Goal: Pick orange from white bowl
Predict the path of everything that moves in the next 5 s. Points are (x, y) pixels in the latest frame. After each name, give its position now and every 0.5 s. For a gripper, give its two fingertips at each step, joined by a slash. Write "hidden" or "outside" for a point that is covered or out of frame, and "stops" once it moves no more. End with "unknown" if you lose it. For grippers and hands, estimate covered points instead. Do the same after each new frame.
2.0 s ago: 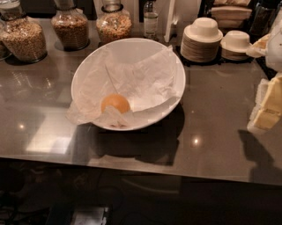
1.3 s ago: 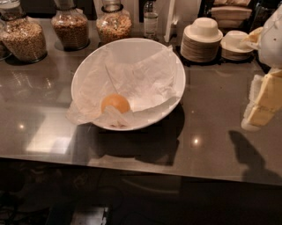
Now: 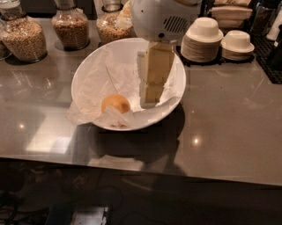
robot gripper: (117, 24)/(147, 106) (90, 21)/(119, 98) (82, 20)/(109, 95) (78, 12)/(116, 85) (62, 11)/(119, 81) (52, 28)/(117, 88) (65, 47)/(119, 98) (79, 47)/(126, 97) (84, 47)/(128, 96) (86, 52)/(130, 94) (94, 65)/(130, 93)

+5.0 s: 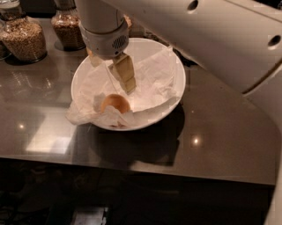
robot gripper: (94, 65)/(130, 93) (102, 75)/(137, 103) (110, 88)/(141, 113) (107, 93)/(137, 115) (92, 92)/(127, 114) (90, 92)/(125, 115) (99, 98)/(129, 118) (108, 97)/(136, 118) (101, 85)/(132, 108) (95, 76)/(129, 102) (100, 81)/(131, 106)

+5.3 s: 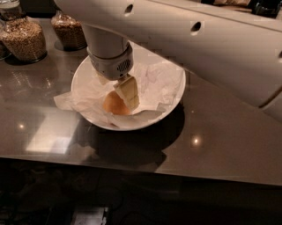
orange: (117, 104) (117, 104) (117, 104) (117, 104) (114, 95) (108, 75) (100, 57) (97, 48) (99, 47) (112, 43) (114, 46)
robot gripper: (103, 83)/(133, 109) (105, 90)/(133, 115) (107, 98)/(131, 117) (109, 99)/(129, 119) (105, 89)/(125, 110) (97, 66)/(118, 92) (87, 45)/(109, 77) (83, 36)/(104, 71) (84, 35)/(105, 70) (96, 31)/(115, 70) (97, 32)/(114, 79)

